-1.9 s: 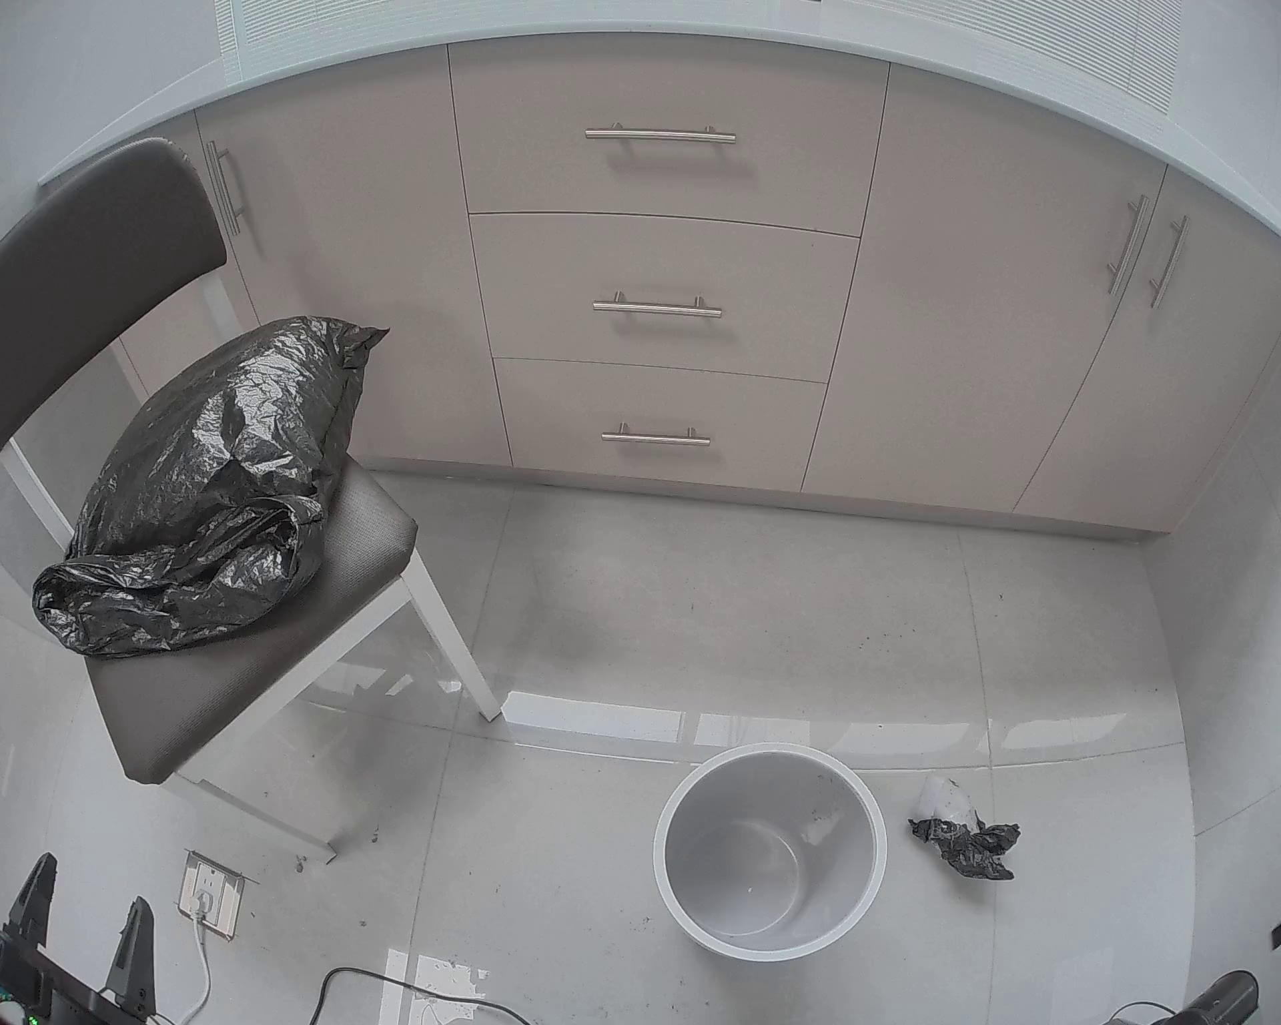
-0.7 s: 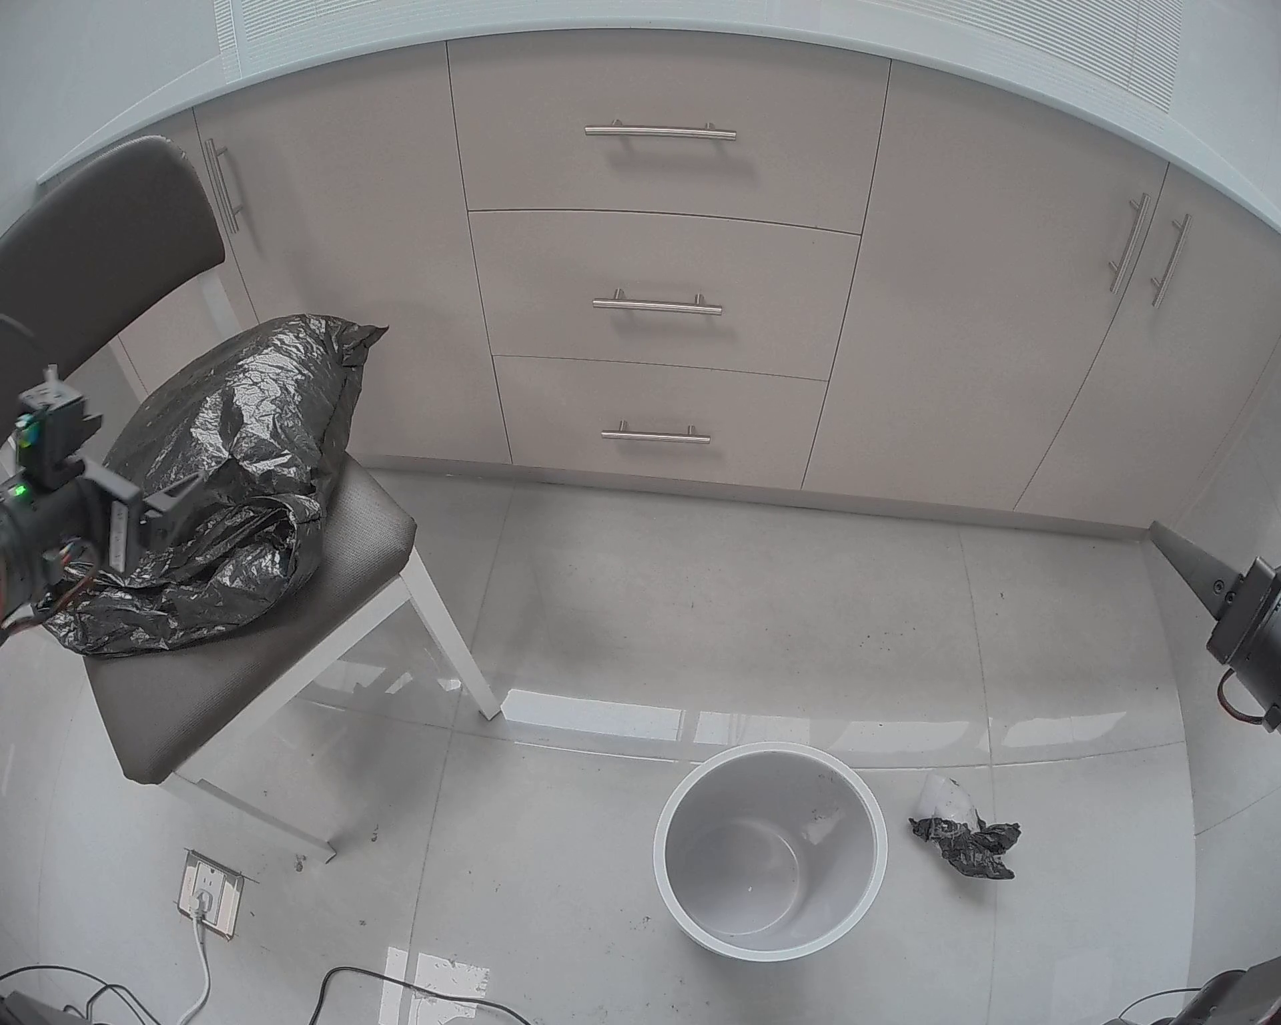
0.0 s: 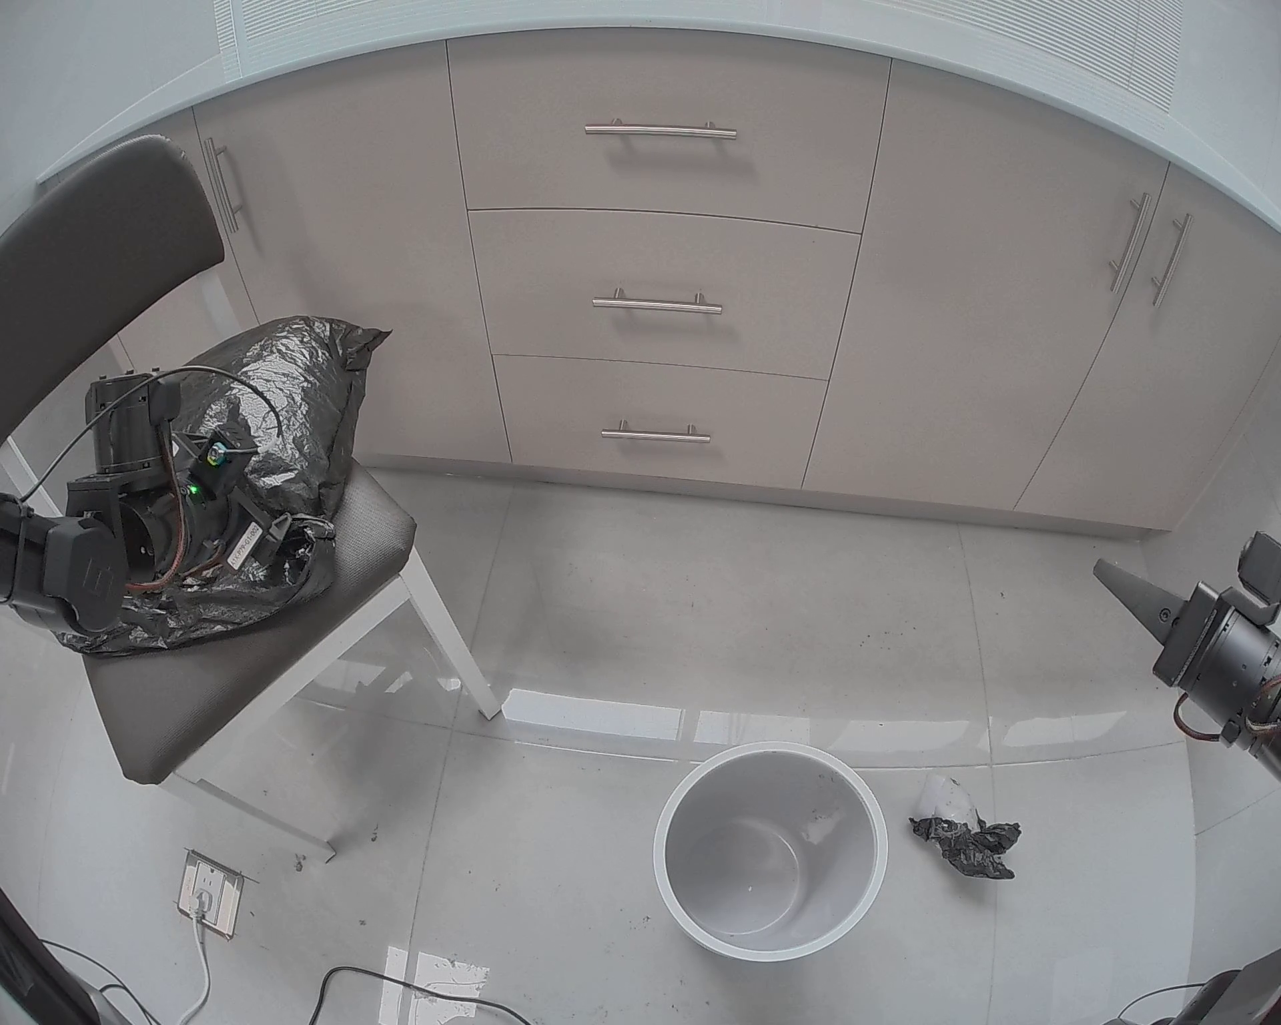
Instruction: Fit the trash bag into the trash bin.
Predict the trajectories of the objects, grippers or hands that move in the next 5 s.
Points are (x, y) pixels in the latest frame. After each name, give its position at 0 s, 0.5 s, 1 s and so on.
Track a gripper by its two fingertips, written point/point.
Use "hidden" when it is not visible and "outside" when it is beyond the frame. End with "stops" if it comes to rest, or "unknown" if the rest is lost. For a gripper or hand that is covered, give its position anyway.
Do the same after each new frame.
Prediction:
black trash bag: (220, 489) (222, 489) (222, 487) (224, 485) (230, 474) (244, 460) (359, 479) (436, 472) (488, 448) (540, 424) (540, 413)
robot's left gripper: (209, 446)/(282, 517) (203, 441)/(278, 514) (206, 475)/(280, 552) (221, 453)/(296, 522) (270, 490)/(286, 504) (290, 470)/(295, 469) (396, 488)/(399, 483) (535, 283)/(538, 275) (535, 280)/(538, 271) (529, 308)/(533, 300) (534, 327)/(537, 319)
robot's right gripper: (1102, 560)/(1104, 561) (1098, 564)/(1100, 565) (1088, 573)/(1091, 574) (1080, 583)/(1082, 584) (1073, 588)/(1075, 589) (1068, 595)/(1070, 596) (991, 614)/(994, 614) (724, 752)/(831, 706) (669, 732)/(784, 688) (599, 672)/(722, 646) (614, 605)/(733, 587)

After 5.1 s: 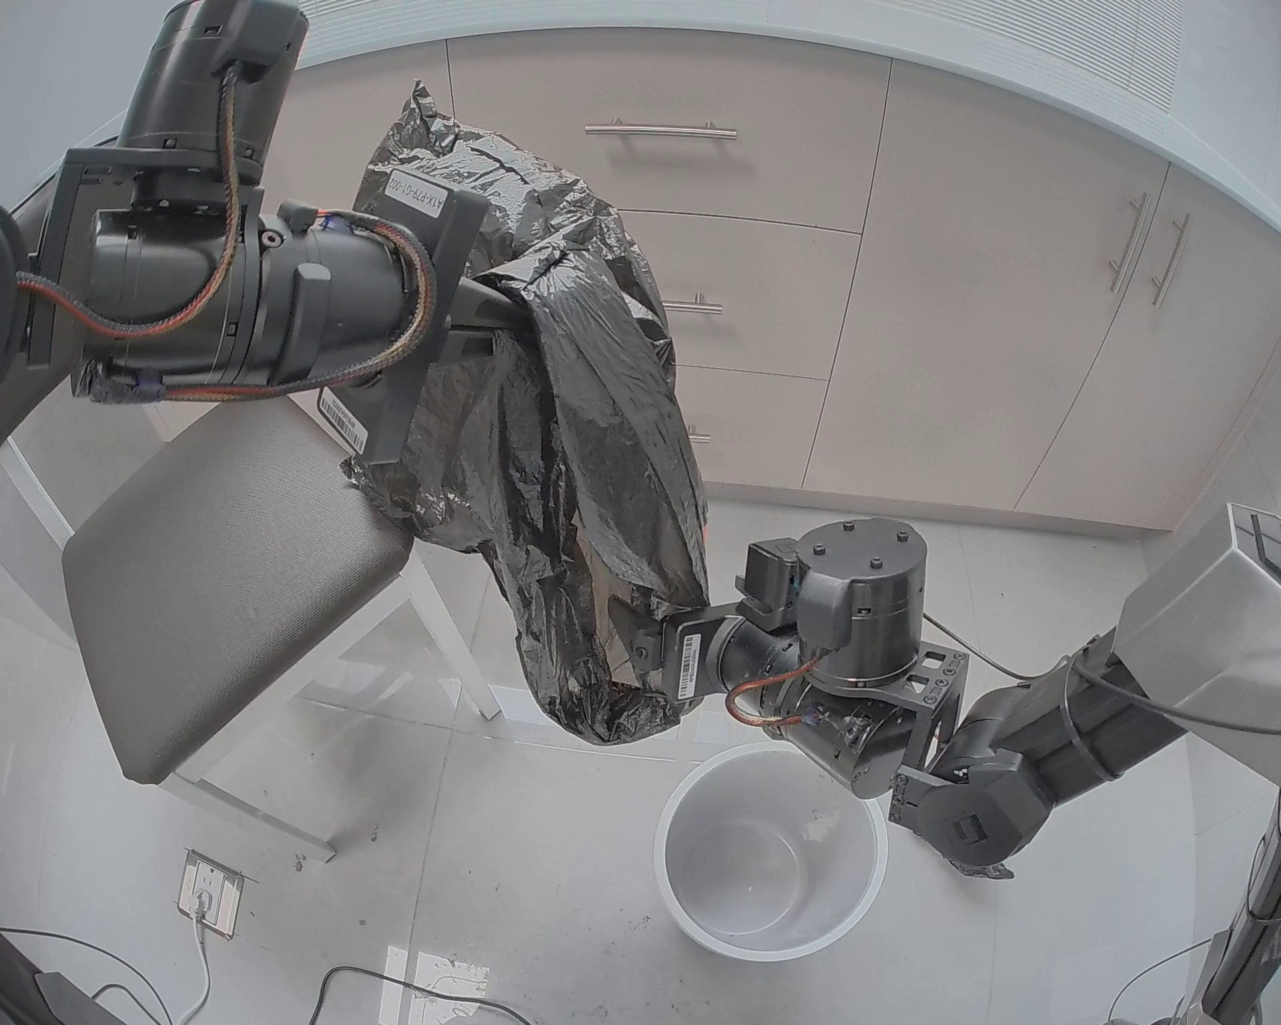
black trash bag: (540, 410) (588, 459) (757, 602) (850, 716) (847, 757) (827, 781) (799, 785) (778, 799) (757, 813) (762, 817) (766, 821)
robot's left gripper: (534, 330)/(537, 322) (542, 380)/(546, 372) (620, 500)/(627, 496) (749, 639)/(757, 636) (772, 720)/(779, 718) (753, 732)/(759, 730) (737, 745)/(742, 743) (723, 765)/(728, 764) (680, 813)/(685, 812) (682, 820)/(687, 820) (685, 808)/(689, 808)
robot's right gripper: (617, 595)/(737, 577) (710, 564)/(716, 563) (891, 579)/(896, 578) (1011, 784)/(1015, 781) (936, 831)/(940, 829) (919, 819)/(922, 818) (877, 771)/(880, 770) (877, 866)/(881, 865) (880, 878)/(884, 877) (892, 860)/(895, 859) (922, 835)/(925, 834)

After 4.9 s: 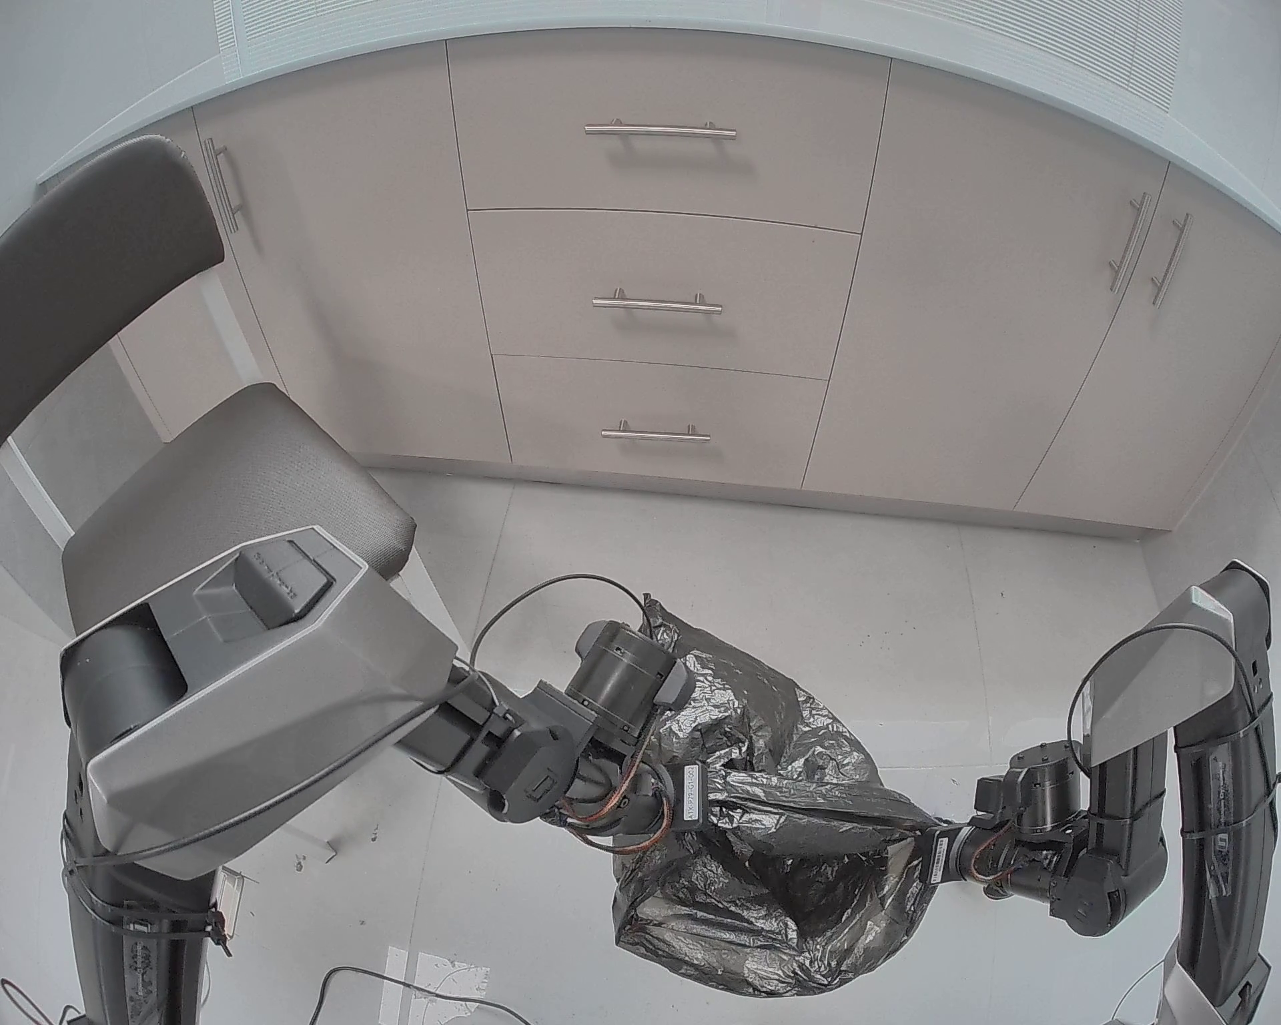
black trash bag: (767, 821) (763, 821) (765, 819) (771, 817) (773, 817) (773, 819) (773, 821) (777, 829) (782, 846) (781, 865) (775, 876)
robot's left gripper: (680, 815)/(685, 815) (684, 813)/(688, 813) (694, 825)/(698, 825) (713, 843)/(718, 843) (729, 860)/(733, 860) stops
robot's right gripper: (921, 834)/(924, 834) (887, 856)/(953, 841) (854, 810)/(930, 782) (777, 653)/(865, 642) (686, 566)/(779, 557) (633, 630)/(723, 610) (639, 645)/(729, 625) (691, 660)/(709, 656) (730, 685)/(734, 684) (781, 788)/(785, 786) (770, 809)/(774, 808)

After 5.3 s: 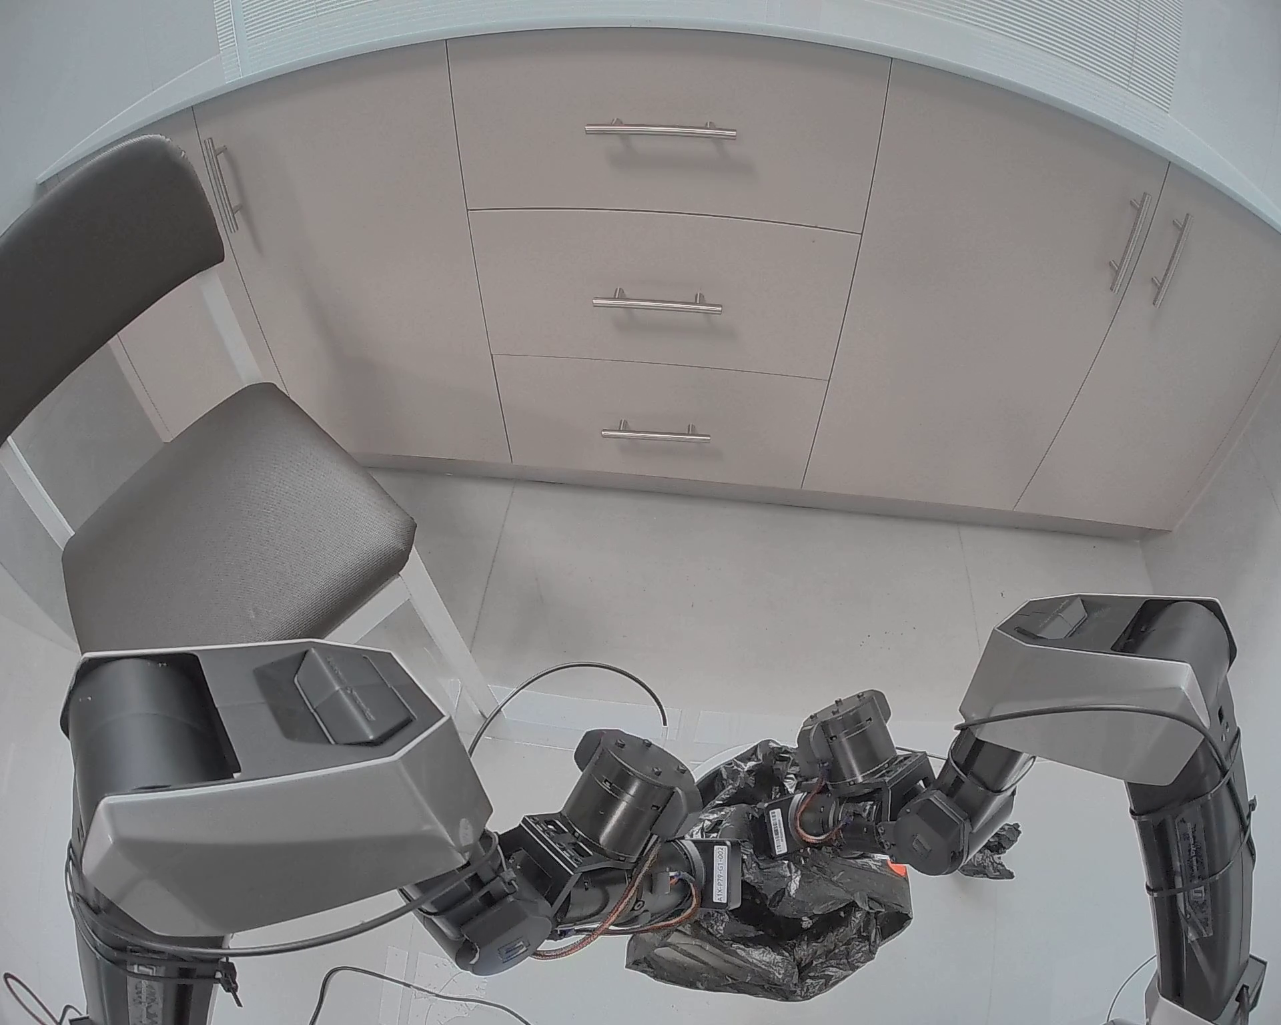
robot's left gripper: (732, 860)/(736, 860) (730, 858)/(735, 858) (730, 858)/(735, 858) (730, 858)/(735, 858) (730, 858)/(735, 858) (730, 859)/(734, 859) (729, 860)/(734, 860) (729, 860)/(733, 860) (722, 846)/(727, 846) (728, 830)/(732, 830) (731, 807)/(735, 806)
robot's right gripper: (775, 805)/(779, 804) (760, 800)/(824, 790) (758, 776)/(843, 782) (732, 703)/(816, 713) (720, 737)/(804, 737) (764, 755)/(768, 755) (800, 800)/(804, 800) (781, 805)/(829, 801) (766, 777)/(851, 776) (816, 786)/(903, 774) (787, 865)/(876, 835)

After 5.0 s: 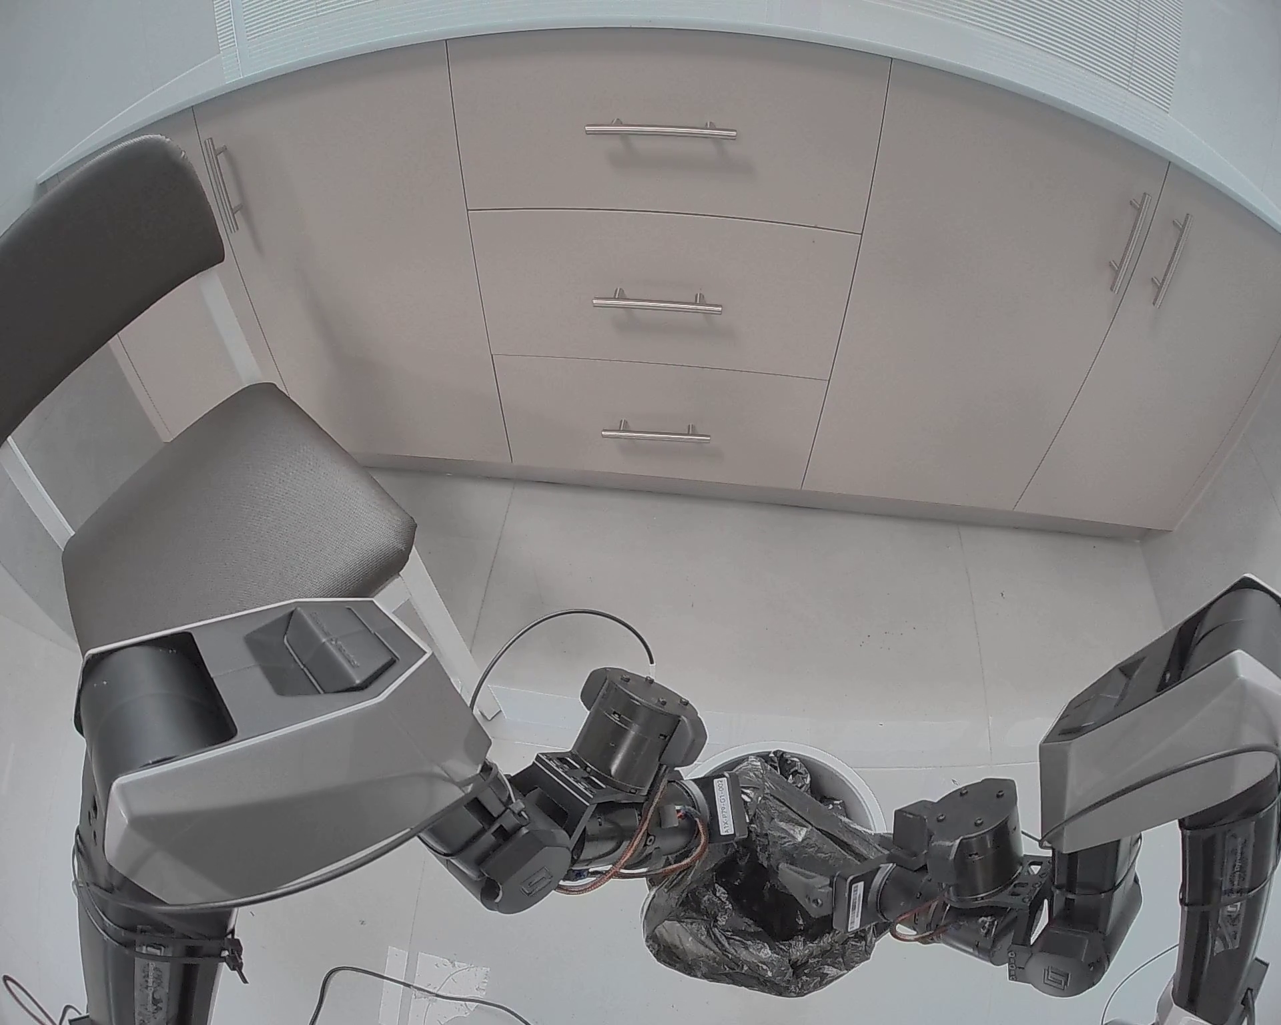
black trash bag: (767, 879) (769, 876) (771, 874) (772, 871) (773, 868) (772, 867) (771, 867) (770, 865) (769, 864) (768, 860) (765, 851)
robot's left gripper: (731, 807)/(735, 806) (732, 802)/(737, 801) (725, 802)/(730, 802) (726, 797)/(731, 797) (671, 797)/(758, 797) (639, 764)/(742, 781) (624, 754)/(721, 792) (617, 751)/(712, 791) (641, 774)/(735, 817) (590, 739)/(683, 776) (587, 718)/(676, 753)
robot's right gripper: (787, 865)/(876, 835) (814, 843)/(900, 813) (813, 790)/(895, 770) (819, 766)/(901, 751) (822, 757)/(903, 743) (823, 751)/(902, 739) (820, 749)/(900, 739) (815, 747)/(895, 738) (813, 748)/(893, 739) (812, 740)/(891, 732) (817, 720)/(895, 718)

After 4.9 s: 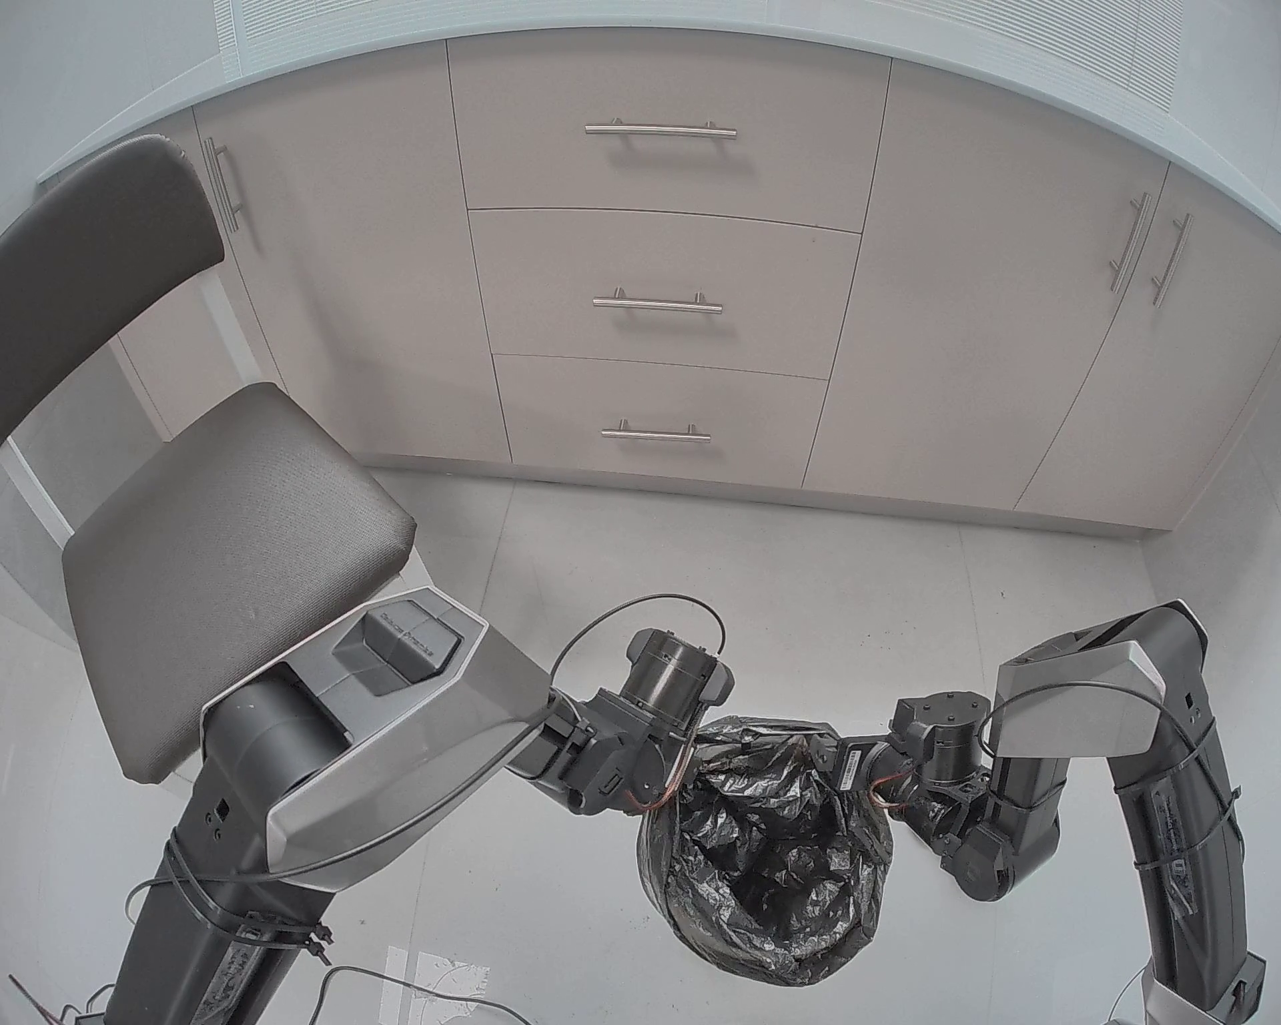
white round trash bin: (765, 843) (767, 843) (765, 845) (769, 848) (773, 851) (777, 855) (784, 848) (788, 847) (779, 864) stops
robot's left gripper: (588, 721)/(678, 755) (583, 728)/(670, 762) (578, 743)/(664, 775) (586, 764)/(675, 791) (589, 767)/(678, 792) (588, 768)/(678, 790) (588, 769)/(678, 790) (588, 769)/(678, 790) (589, 769)/(678, 790) (592, 762)/(683, 777) (625, 756)/(721, 767)
robot's right gripper: (813, 724)/(892, 721) (822, 727)/(899, 725) (834, 730)/(909, 733) (843, 738)/(916, 752) (837, 751)/(910, 764) (837, 762)/(911, 773) (852, 769)/(929, 781) (858, 751)/(934, 767) (858, 754)/(934, 769) (858, 742)/(932, 762) (826, 777)/(902, 785)

